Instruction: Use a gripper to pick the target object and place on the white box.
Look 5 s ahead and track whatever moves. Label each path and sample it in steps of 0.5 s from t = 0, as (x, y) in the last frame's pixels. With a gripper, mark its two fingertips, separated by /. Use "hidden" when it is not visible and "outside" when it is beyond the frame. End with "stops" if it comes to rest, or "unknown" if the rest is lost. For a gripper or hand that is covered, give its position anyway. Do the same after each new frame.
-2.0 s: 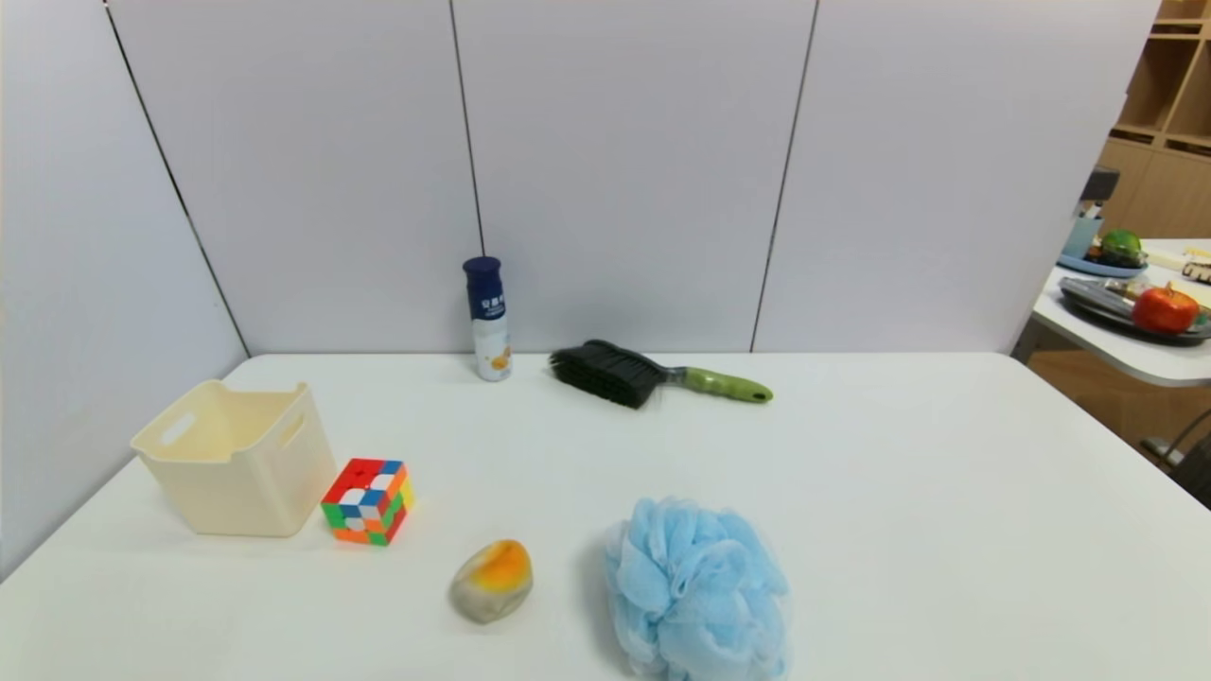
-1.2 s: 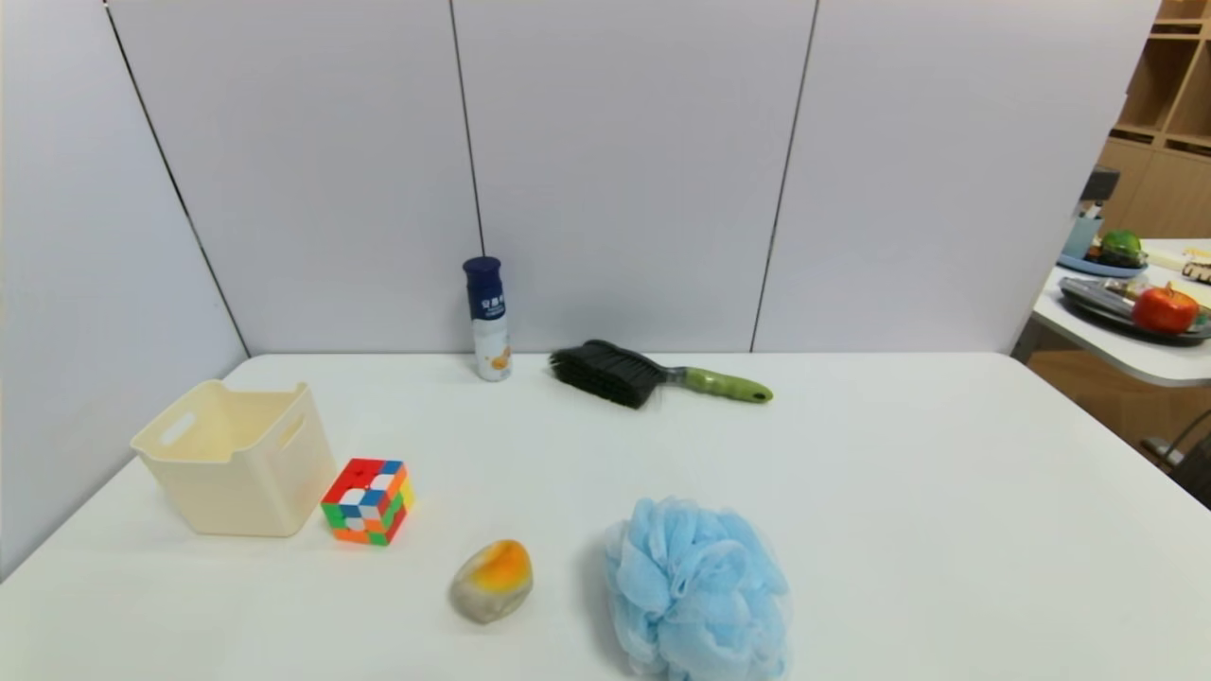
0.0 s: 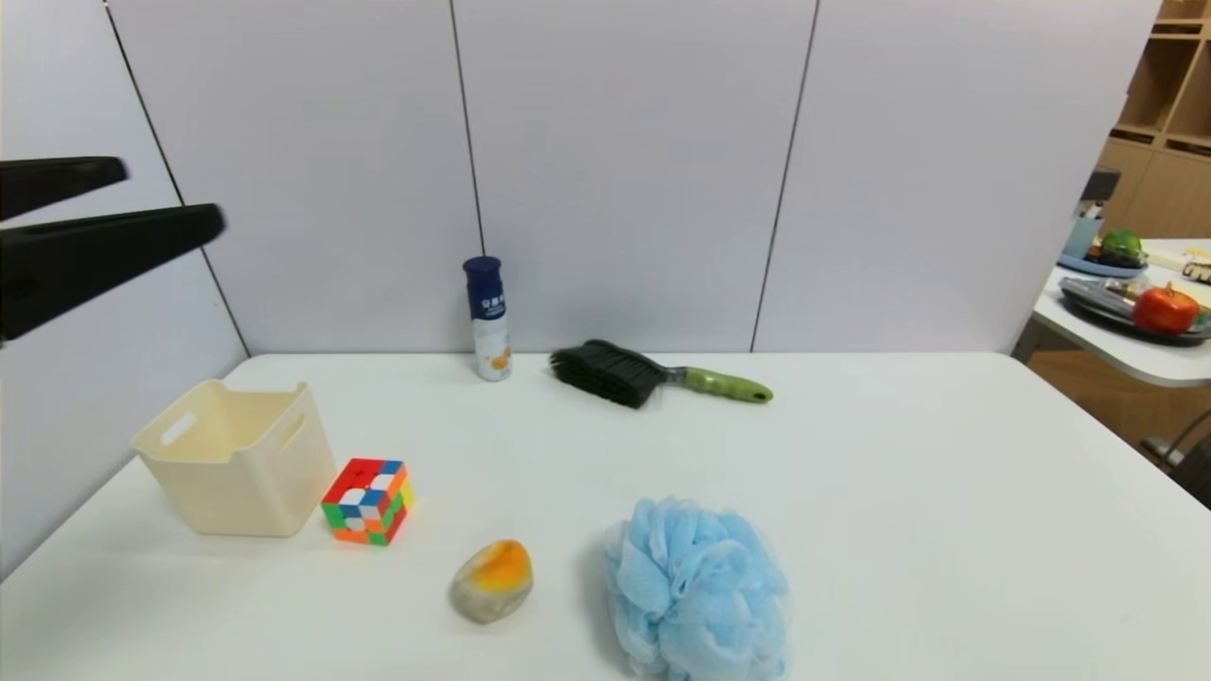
light blue mesh bath sponge: (696, 592) (696, 592) (696, 592) (696, 593) (696, 594) (696, 596) (702, 598) (707, 600) (715, 594) (727, 586) (745, 575)
robot's left gripper: (81, 167)/(174, 212) (487, 264)/(581, 306) (619, 428)/(714, 495) (659, 478)/(763, 545) (648, 525)/(760, 602) (659, 532)/(768, 612) (662, 556)/(765, 641) (660, 570)/(756, 656) (665, 562)/(759, 646) (668, 579)/(745, 649) (695, 600)/(718, 621)

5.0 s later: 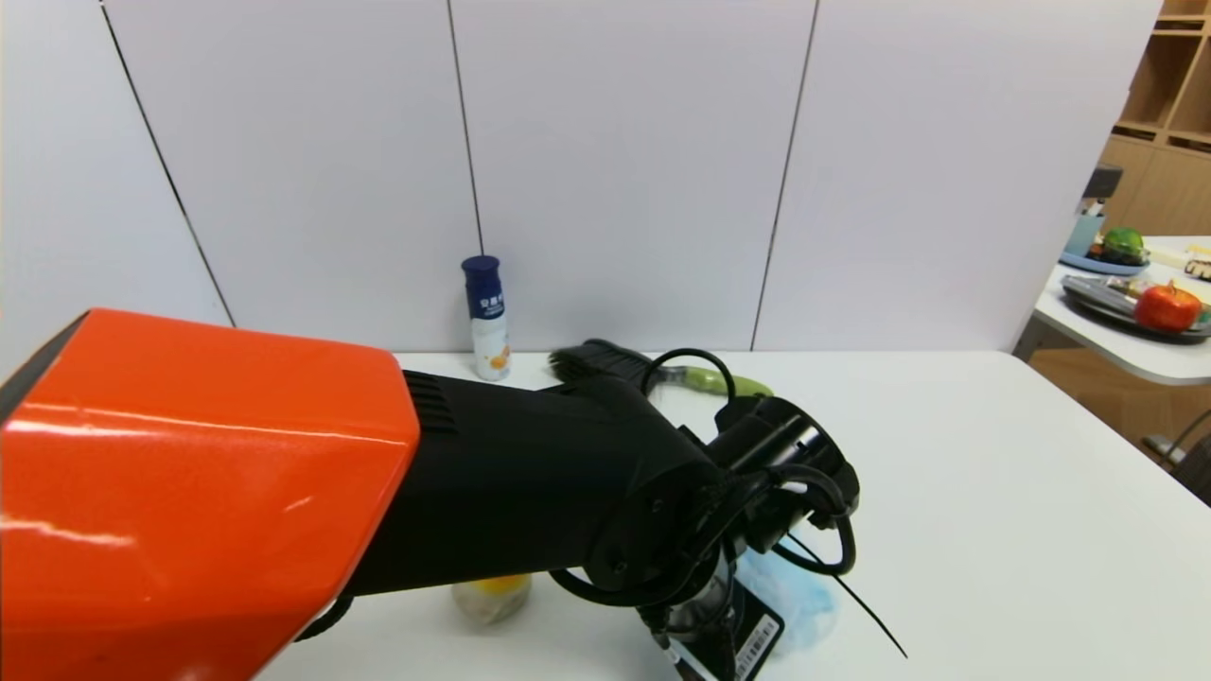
light blue mesh bath sponge: (745, 575) (755, 555) (721, 384) (524, 224) (257, 182) (192, 277) (185, 318) (201, 336) (210, 365) (215, 387) (214, 390)
robot's left gripper: (695, 600)/(718, 621) (697, 594)/(717, 611) (671, 424)/(692, 433) (501, 265)/(521, 269) (260, 236)/(283, 236) (170, 343)/(195, 342) (170, 363)/(194, 362) (191, 379)/(214, 378) (186, 394)/(226, 391) (159, 400)/(248, 393) (142, 342)/(250, 328)

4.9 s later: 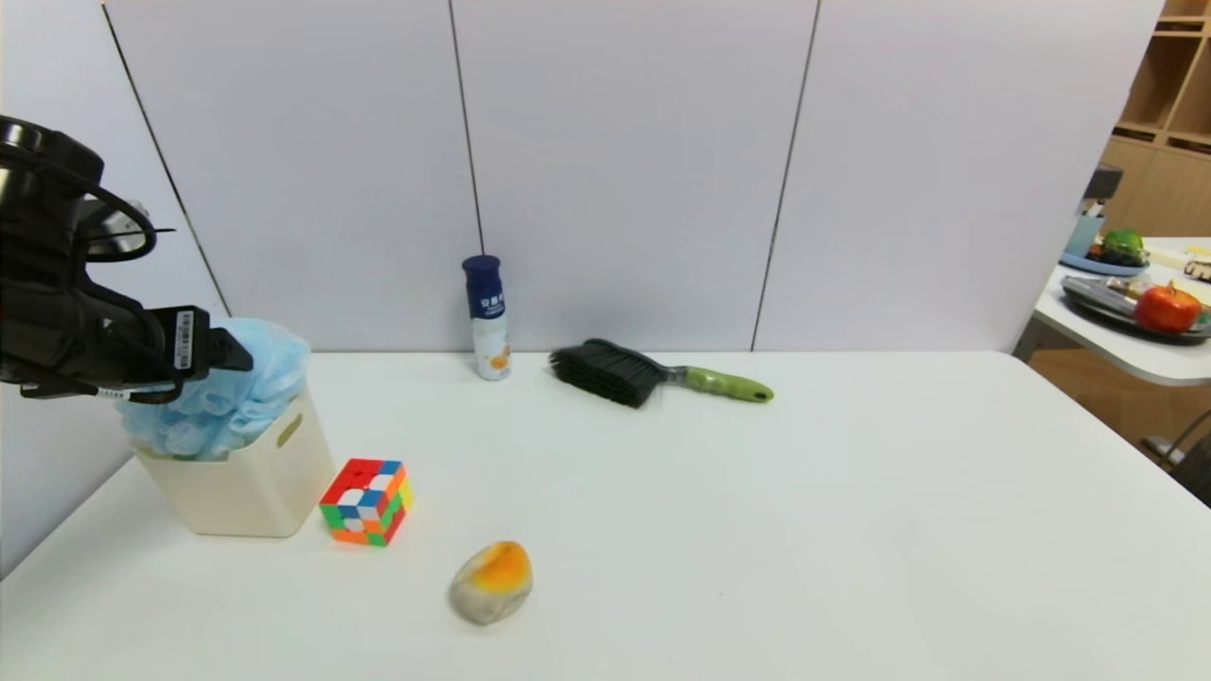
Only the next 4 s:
robot's left gripper: (143, 368)/(248, 355) (193, 277)/(293, 267) (97, 226)/(223, 237) outside/(79, 402) outside/(6, 590) outside outside outside outside

